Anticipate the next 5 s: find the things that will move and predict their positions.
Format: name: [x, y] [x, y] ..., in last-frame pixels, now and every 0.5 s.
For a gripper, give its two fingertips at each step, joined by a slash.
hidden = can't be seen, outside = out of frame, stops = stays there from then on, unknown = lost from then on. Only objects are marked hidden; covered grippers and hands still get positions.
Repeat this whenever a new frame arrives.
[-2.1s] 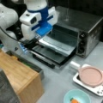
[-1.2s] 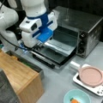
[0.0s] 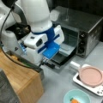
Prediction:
gripper: [46, 64]/[57, 54] [51, 71]/[62, 61] [58, 82]/[69, 70] [65, 92]/[75, 80] [68, 100]/[77, 88] outside/[78, 91] outside/[78, 92] stops

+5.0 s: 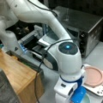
gripper: outside/[78, 93] outside/[78, 93] outside/[78, 93] outside/[78, 93] outside/[78, 95] outside/[79, 96] outside/[80, 97] outside/[79, 100] outside/[79, 101] outside/[78, 98] [72, 96]/[76, 91]

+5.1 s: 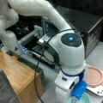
gripper: [72, 95]/[76, 90] [79, 86]/[83, 81] [85, 77]/[89, 72] [90, 71]/[94, 66] [93, 73]/[96, 69] [93, 76]/[97, 72] [93, 78]/[98, 72] [92, 78]/[100, 68] [91, 75]/[99, 65] [89, 77]/[96, 66] [85, 84]/[91, 72]

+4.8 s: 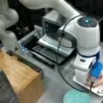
light teal bowl: [77, 101] [77, 101] [77, 101] [77, 101] [77, 101] [77, 101] [77, 101] [77, 101] [77, 101] [78, 100] [80, 99]
gripper: [87, 80]/[93, 69] [80, 90]/[86, 77] [75, 94]/[82, 80] outside/[75, 88] outside/[70, 97] outside/[74, 101] outside outside outside outside outside

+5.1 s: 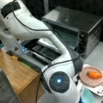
light teal bowl: [80, 99] [80, 97] [80, 94] [81, 87] [82, 81] [83, 74] [84, 65] [79, 60] [66, 57] [62, 56] [57, 55]
gripper: outside outside outside [76, 99]/[76, 98] [76, 94]/[76, 94] [79, 84]/[79, 84] [78, 75]/[79, 75] [74, 70]/[74, 70] [60, 66]/[60, 65] [52, 63]/[52, 63] [49, 63]/[49, 63]

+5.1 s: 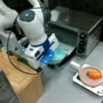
light teal bowl: [56, 55] [56, 49] [55, 45] [50, 41] [52, 37] [54, 35] [56, 36] [58, 37] stops
gripper: [49, 62]/[49, 61] [49, 56]/[49, 56] [49, 51]/[49, 50] [44, 46]/[45, 46] [45, 42]/[46, 42] [48, 41]/[48, 41] [51, 43]/[51, 43] [53, 43]/[53, 43] stops

